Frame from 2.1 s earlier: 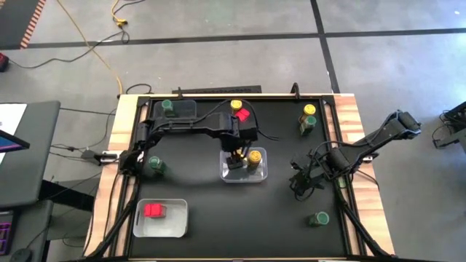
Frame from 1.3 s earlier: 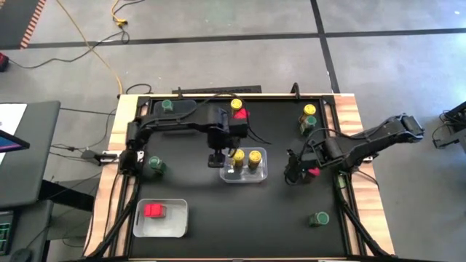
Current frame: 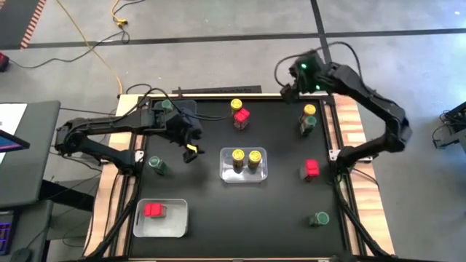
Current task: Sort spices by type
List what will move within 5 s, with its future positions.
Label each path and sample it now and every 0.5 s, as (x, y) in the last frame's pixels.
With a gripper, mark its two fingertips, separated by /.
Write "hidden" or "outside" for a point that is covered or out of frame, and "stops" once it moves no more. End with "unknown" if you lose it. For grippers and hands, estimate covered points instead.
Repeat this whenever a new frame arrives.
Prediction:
green-capped spice jar: (307, 126) (307, 126) (307, 126) (307, 126) (307, 126) (307, 126) (308, 126) (309, 126) (302, 120) (283, 116) (255, 115)
robot's left gripper: (202, 139)/(205, 152) (208, 135)/(211, 147) (202, 131)/(206, 143) (202, 131)/(206, 143) (202, 131)/(206, 143) (202, 131)/(206, 143) (202, 131)/(206, 143) (202, 130)/(206, 142) (201, 126)/(205, 138) stops
robot's right gripper: (281, 90)/(293, 82) (296, 104)/(310, 98) (307, 121)/(321, 118) (303, 124)/(317, 119) (304, 126)/(317, 122) (301, 126)/(314, 123) (303, 126)/(313, 124) (307, 129)/(316, 126) (300, 124)/(308, 119) (281, 119)/(288, 111) (254, 116)/(258, 106)

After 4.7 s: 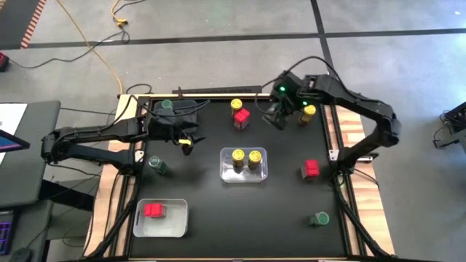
green-capped spice jar: (274, 114) (245, 117) (231, 124) (230, 125) (230, 125) (230, 125) (230, 124) (229, 124) (229, 124) (215, 108) (206, 105)
robot's left gripper: (200, 125)/(205, 137) (201, 124)/(207, 136) (217, 120)/(221, 134) (230, 119)/(233, 132) (232, 123)/(234, 132) (232, 123)/(234, 132) (232, 123)/(234, 132) (232, 123)/(234, 132) (232, 124)/(233, 133) (222, 107)/(225, 116) (208, 106)/(212, 114)
robot's right gripper: (271, 117)/(277, 108) (243, 120)/(245, 109) (232, 129)/(231, 118) (231, 129)/(230, 118) (231, 129)/(230, 118) (232, 129)/(231, 117) (233, 129)/(232, 117) (233, 128)/(232, 116) (239, 129)/(238, 109) (270, 112)/(275, 96) (257, 106)/(264, 97)

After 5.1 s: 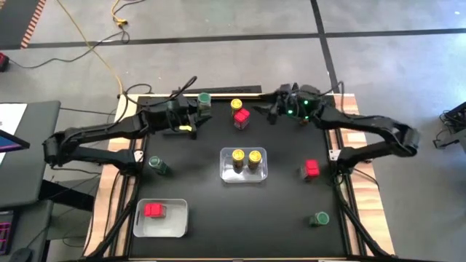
green-capped spice jar: (205, 105) (205, 107) (204, 107) (204, 106) (205, 106) (207, 106) (207, 106) (207, 107) (213, 105) (220, 102) (218, 110)
robot's left gripper: (209, 107)/(212, 115) (210, 109)/(213, 117) (211, 108)/(213, 117) (211, 109)/(213, 117) (212, 107)/(214, 116) (215, 109)/(217, 117) (215, 109)/(217, 118) (215, 109)/(217, 119) (214, 110)/(217, 123) (205, 103)/(210, 116) (199, 88)/(205, 103)
robot's right gripper: (252, 106)/(258, 96) (221, 111)/(221, 96) (206, 119)/(204, 103) (202, 118)/(200, 104) (202, 118)/(200, 104) (202, 117)/(200, 106) (202, 116)/(201, 107) (202, 118)/(201, 108) (205, 114)/(205, 105) (215, 111)/(215, 102) (215, 118)/(214, 109)

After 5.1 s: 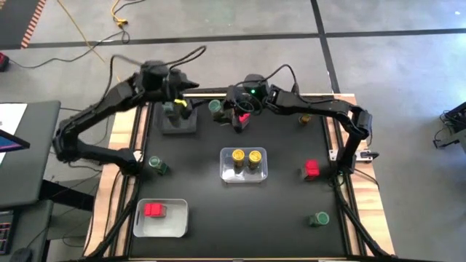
green-capped spice jar: (218, 112) (218, 112) (218, 113) (218, 112) (218, 112) (219, 112) (219, 112) (219, 111) (219, 111) (214, 108) (191, 99)
robot's left gripper: (200, 86)/(206, 100) (211, 88)/(213, 102) (216, 94)/(217, 109) (216, 99)/(217, 114) (220, 103)/(220, 118) (221, 107)/(221, 121) (221, 107)/(221, 117) (221, 108)/(221, 116) (221, 107)/(221, 116) (217, 101)/(218, 110) (186, 95)/(186, 104)
robot's right gripper: (214, 119)/(213, 110) (214, 119)/(214, 109) (215, 120)/(215, 111) (215, 120)/(215, 110) (215, 120)/(215, 110) (215, 121)/(215, 111) (215, 120)/(215, 111) (215, 121)/(215, 110) (216, 120)/(216, 108) (218, 119)/(220, 104) (228, 121)/(231, 108)

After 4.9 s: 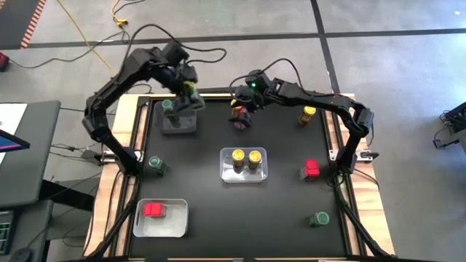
green-capped spice jar: (194, 98) (179, 104) (181, 110) (182, 113) stops
robot's left gripper: (194, 93)/(195, 101) (180, 103)/(180, 111) (184, 109)/(184, 117) (184, 109)/(184, 116) (185, 108)/(184, 115) stops

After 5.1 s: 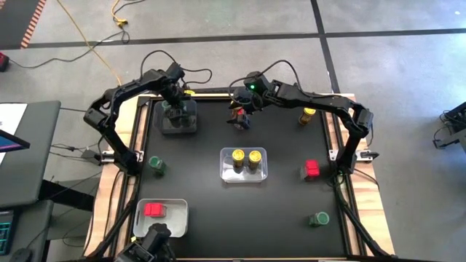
robot's left gripper: (183, 105)/(184, 113) (186, 106)/(185, 114) (185, 105)/(184, 113) (185, 105)/(184, 113) (184, 105)/(184, 113) (184, 103)/(184, 114) (184, 102)/(184, 115) (184, 99)/(184, 111) (177, 107)/(178, 118) (174, 100)/(177, 112) (168, 108)/(175, 120)

